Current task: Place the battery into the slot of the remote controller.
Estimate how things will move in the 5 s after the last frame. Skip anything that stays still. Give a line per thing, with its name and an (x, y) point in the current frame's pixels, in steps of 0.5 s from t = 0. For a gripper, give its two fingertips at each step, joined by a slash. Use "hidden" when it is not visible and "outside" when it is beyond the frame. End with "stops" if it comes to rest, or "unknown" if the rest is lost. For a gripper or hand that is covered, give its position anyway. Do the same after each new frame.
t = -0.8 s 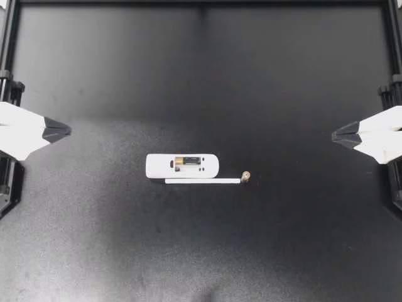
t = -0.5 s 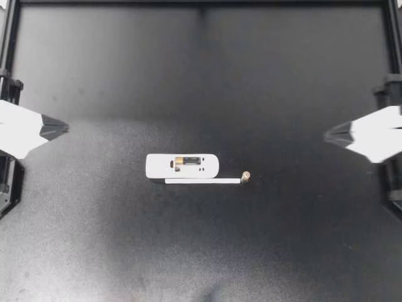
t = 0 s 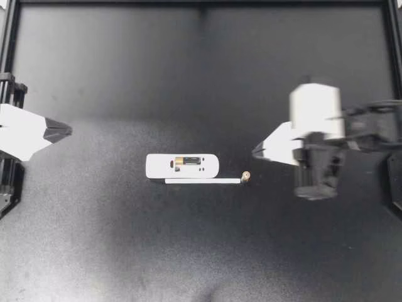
black and copper battery: (245, 177) (245, 177) (245, 177) (244, 177) (238, 175) (233, 173) (205, 164) (195, 165) (193, 166) stops
robot's left gripper: (65, 132)/(65, 132) (67, 132)/(67, 132) (68, 133)/(68, 133) (68, 134)/(68, 134) (68, 134)/(68, 134) (84, 141)/(84, 141) (140, 151)/(140, 151) (157, 163)/(157, 163) (158, 166)/(158, 166) stops
robot's right gripper: (260, 153)/(260, 153) (249, 169)/(249, 157) (248, 183)/(248, 154) (247, 187)/(247, 158) (247, 184)/(247, 164) (244, 178)/(244, 167) (209, 169)/(209, 158) (202, 172)/(202, 161) (201, 169)/(202, 159) (200, 172)/(201, 162) (199, 172)/(199, 162)

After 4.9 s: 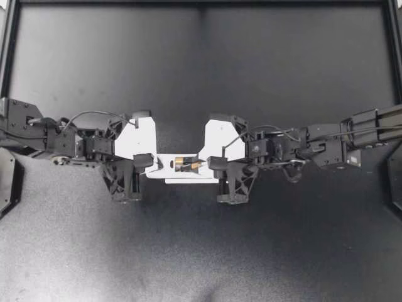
robot's left gripper: (159, 166)/(159, 166) (159, 166)/(159, 166) (159, 166)/(159, 166) (159, 166)/(159, 166) (159, 167)/(159, 167) (159, 167)/(159, 167) (159, 167)/(159, 167) (162, 166)/(162, 166) (191, 162)/(191, 162) (197, 166)/(197, 166) (189, 158)/(189, 158)
robot's right gripper: (198, 172)/(198, 162) (195, 183)/(195, 159) (199, 176)/(205, 155) (215, 162)/(219, 161) (212, 165)/(213, 165) (208, 163)/(209, 163) (203, 166)/(204, 166) (205, 165)/(206, 165) (222, 160)/(223, 159) (224, 160)/(225, 160) (219, 152)/(219, 151)

